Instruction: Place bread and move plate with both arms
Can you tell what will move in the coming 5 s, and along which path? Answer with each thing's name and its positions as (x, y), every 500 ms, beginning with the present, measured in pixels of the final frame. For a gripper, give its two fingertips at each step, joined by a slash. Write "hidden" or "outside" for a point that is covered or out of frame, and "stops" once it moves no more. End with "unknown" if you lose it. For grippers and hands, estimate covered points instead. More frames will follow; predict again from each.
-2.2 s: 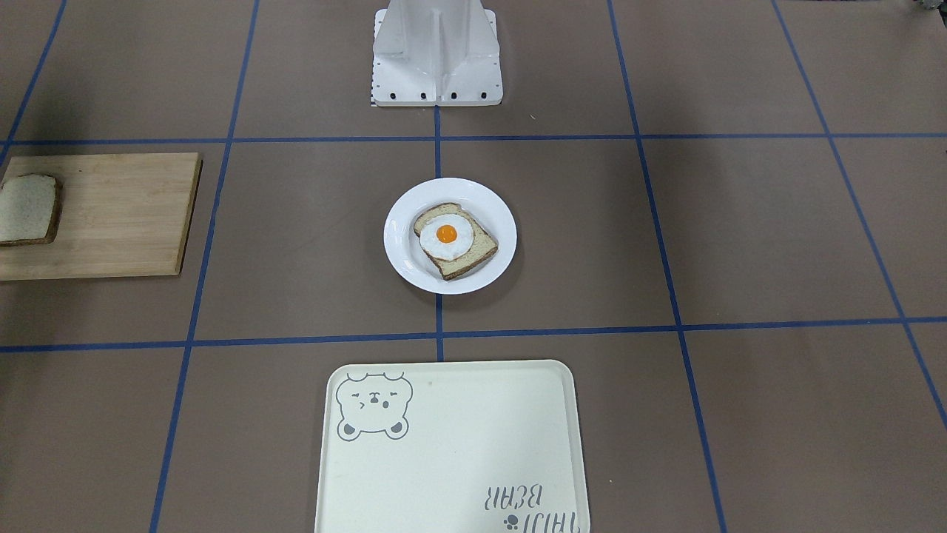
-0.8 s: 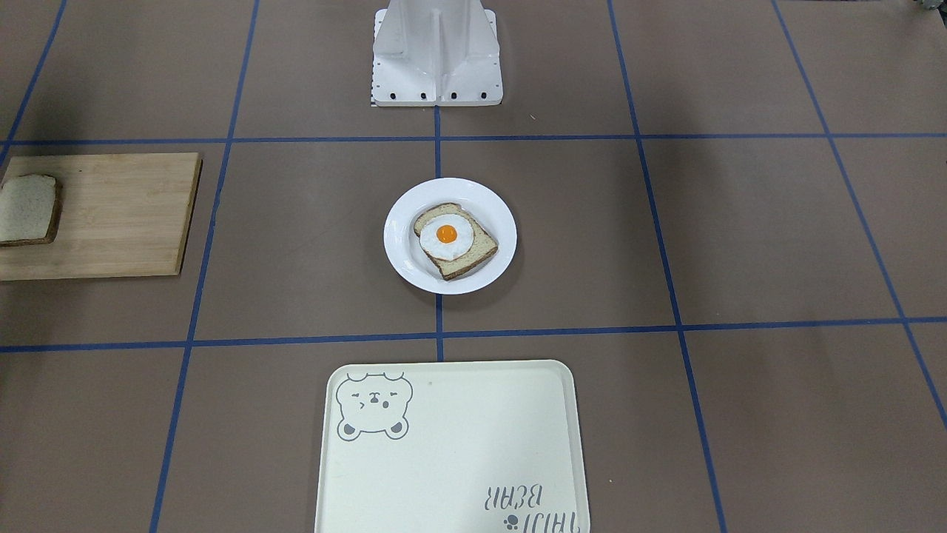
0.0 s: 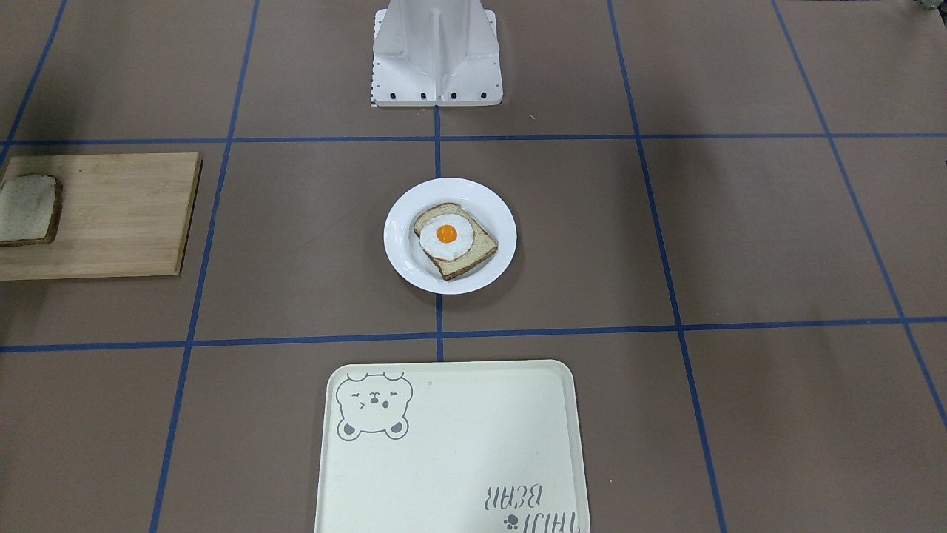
plain bread slice: (25, 209) (25, 209) (25, 209) (28, 209) (33, 209) (39, 209) (41, 209) stops
robot's right gripper: outside (1, 211)/outside (18, 217)/outside (19, 219)/outside (12, 222)/(1, 225) (9, 222)/(8, 222) (12, 222)/(12, 222) (26, 216)/outside (26, 216)/outside (24, 217)/(1, 222) (20, 217)/(17, 218)

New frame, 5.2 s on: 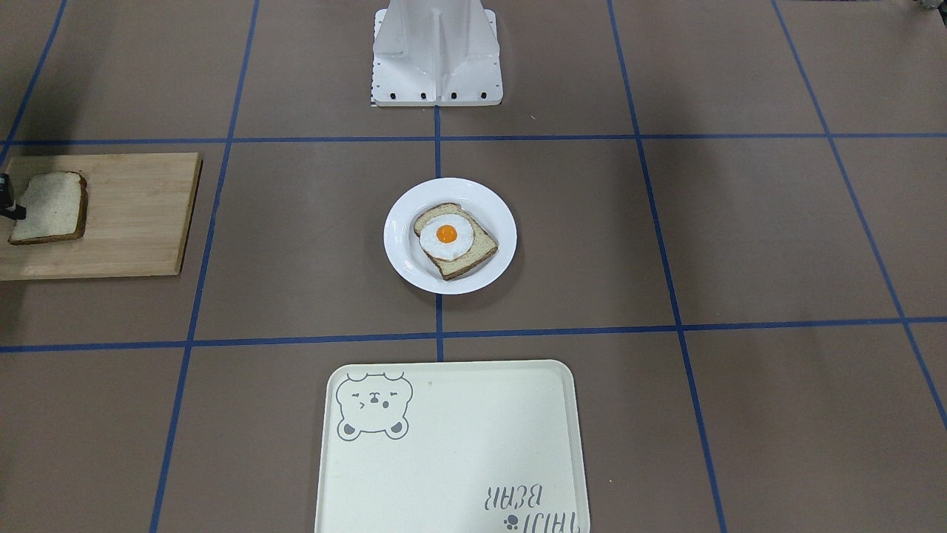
plain bread slice: (50, 207) (82, 216) (114, 224) (177, 231) (329, 228) (434, 218) (443, 218) (452, 218) (454, 226) (456, 234) (457, 237)
robot's right gripper: (22, 216)/(21, 216) (34, 209)/(32, 209) (58, 216)/(58, 216) (143, 234)/(142, 235) (310, 231)/(309, 232) (408, 226)/(406, 227) (419, 226)/(418, 228) (432, 228)/(431, 229) (439, 238)/(438, 239) (439, 245)/(437, 248) (426, 237)/(395, 268)

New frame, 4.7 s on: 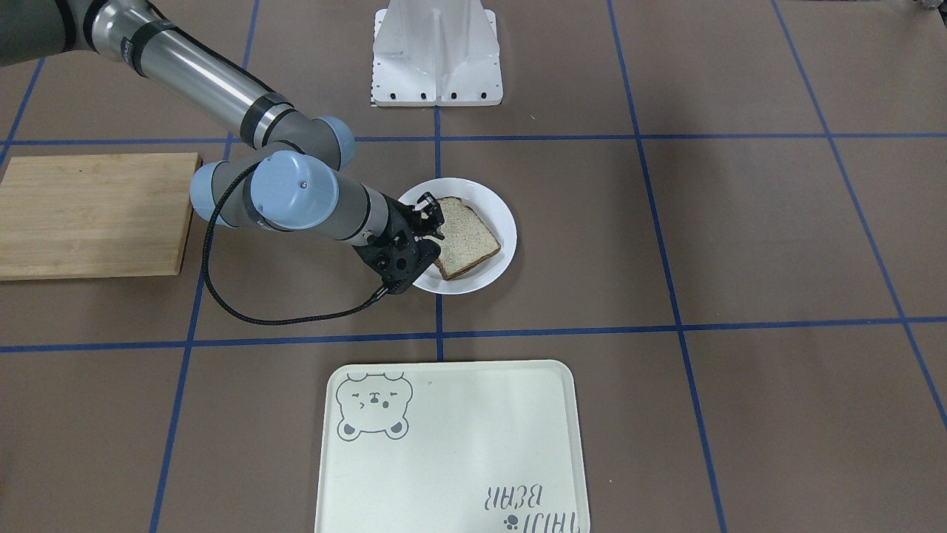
robot's left gripper: outside outside/(911, 192) (790, 207)/(750, 208) (610, 212)/(567, 213) (550, 217)/(513, 213) (544, 221)/(513, 212) (545, 229)/(519, 219) (531, 223)/(505, 212) (519, 220)/(497, 211) (509, 221)/(493, 215) (501, 221)/(490, 216)
robot's right gripper: (442, 242)/(430, 255) (395, 238)/(356, 275) (234, 268)/(186, 295) (109, 269)/(58, 282) (78, 267)/(26, 276) (74, 261)/(22, 270) (50, 253)/outside (26, 244)/outside (5, 241)/outside stops

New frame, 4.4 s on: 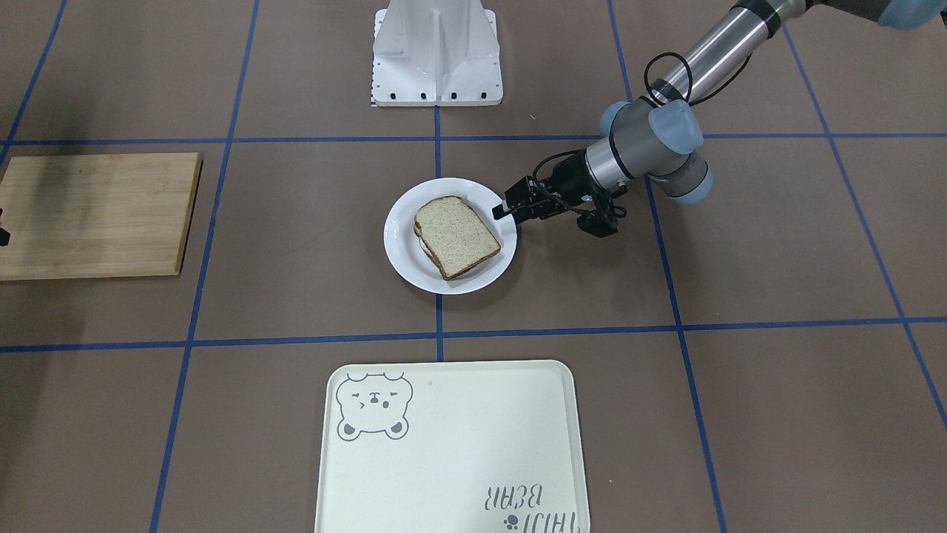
plain bread slice: (457, 237) (455, 237) (452, 237) (446, 239) (438, 247) (425, 290) (440, 352) (454, 414) (460, 441) stops
white round plate: (450, 235) (448, 236) (446, 237) (440, 239) (433, 247) (418, 288) (432, 351) (446, 414) (453, 441) stops
bread slice with fried egg: (454, 241) (452, 241) (450, 241) (444, 243) (436, 252) (424, 293) (438, 354) (452, 416) (458, 442) stops
robot's left gripper: (510, 220)/(495, 214) (503, 221)/(490, 216) (498, 218)/(490, 215) (493, 215)/(491, 214) (481, 217)/(480, 217) (466, 246)/(466, 246) (478, 324)/(478, 324) (478, 368)/(477, 369) (476, 377)/(475, 378) (475, 377)/(474, 379) (485, 349)/(478, 357)

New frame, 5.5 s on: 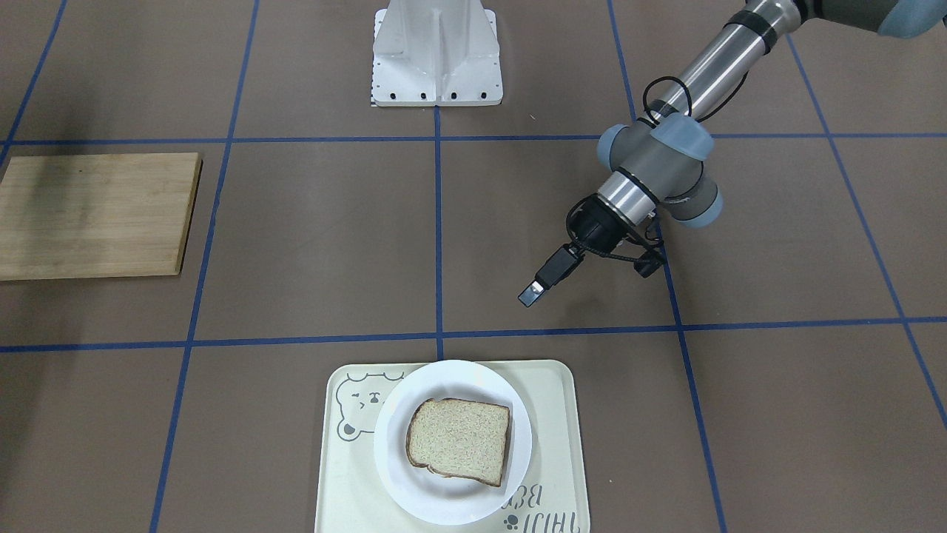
robot's left gripper: (529, 299)/(522, 303) (640, 294)/(620, 290) (806, 316)/(765, 308) outside/(884, 268) outside/(898, 202) (939, 199)/(882, 189) (924, 199)/(872, 186) (930, 206)/(876, 191) (931, 209)/(877, 194) (934, 212)/(880, 199) outside/(896, 208)

